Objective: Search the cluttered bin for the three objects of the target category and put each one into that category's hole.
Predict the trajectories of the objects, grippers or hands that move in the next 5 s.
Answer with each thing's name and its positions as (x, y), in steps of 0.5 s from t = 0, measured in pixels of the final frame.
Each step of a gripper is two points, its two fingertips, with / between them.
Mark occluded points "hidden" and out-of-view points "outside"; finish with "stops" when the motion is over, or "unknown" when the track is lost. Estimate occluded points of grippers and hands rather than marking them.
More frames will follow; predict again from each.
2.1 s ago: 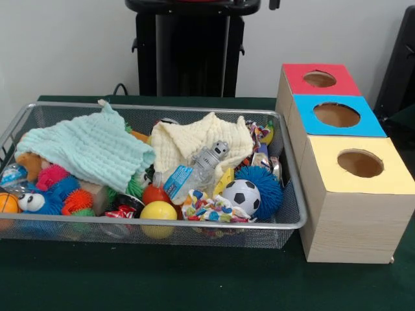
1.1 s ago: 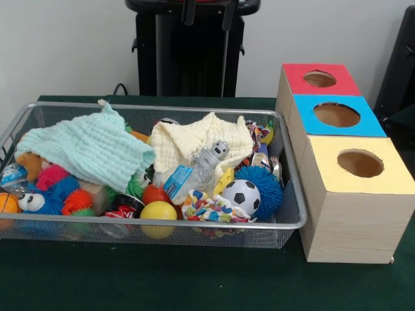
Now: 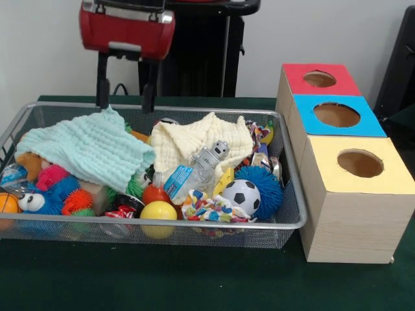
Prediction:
crushed clear water bottle with blue label: (184, 183) (184, 183) (184, 183) (184, 183) (184, 183) (184, 183) (184, 183) (184, 179) (185, 174) stops
gripper: (136, 111)/(103, 107) (139, 148)/(105, 147) (167, 165)/(134, 167) (169, 176)/(140, 178) (172, 179)/(146, 182) (174, 186)/(149, 189) (173, 189)/(148, 193) (185, 180)/(161, 185) (184, 177)/(160, 182) (186, 178)/(163, 183) (188, 180)/(165, 186)

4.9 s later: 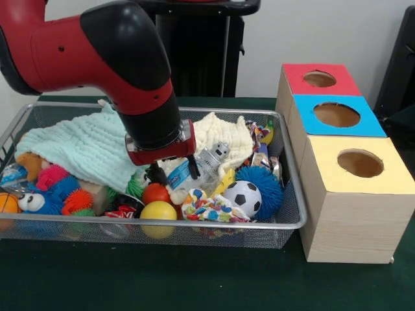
gripper: (189, 179)/(166, 185) (173, 183)/(173, 183) (174, 184)/(174, 184) (175, 183)/(175, 183) (168, 139)/(168, 139) (153, 101)/(153, 101) (171, 108)/(171, 108) (196, 135)/(196, 135) (203, 149)/(203, 149) (188, 155)/(188, 155) (183, 162)/(183, 162)

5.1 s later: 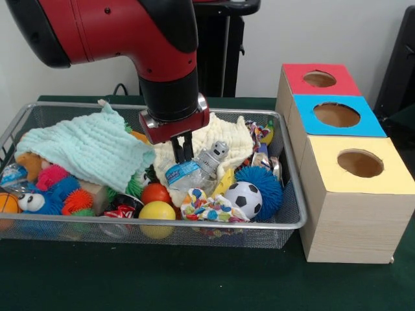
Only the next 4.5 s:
crushed clear water bottle with blue label: (186, 176) (184, 177) (187, 180) (188, 184) (188, 186) (185, 184) (183, 181) stops
gripper: (183, 163)/(183, 163) (192, 159)/(173, 167) (195, 167)/(173, 176) (196, 177)/(174, 186) (194, 185)/(172, 194) (191, 179)/(169, 187) (186, 171)/(165, 179) (183, 174)/(162, 182) (172, 178)/(164, 181) (168, 175)/(159, 178)

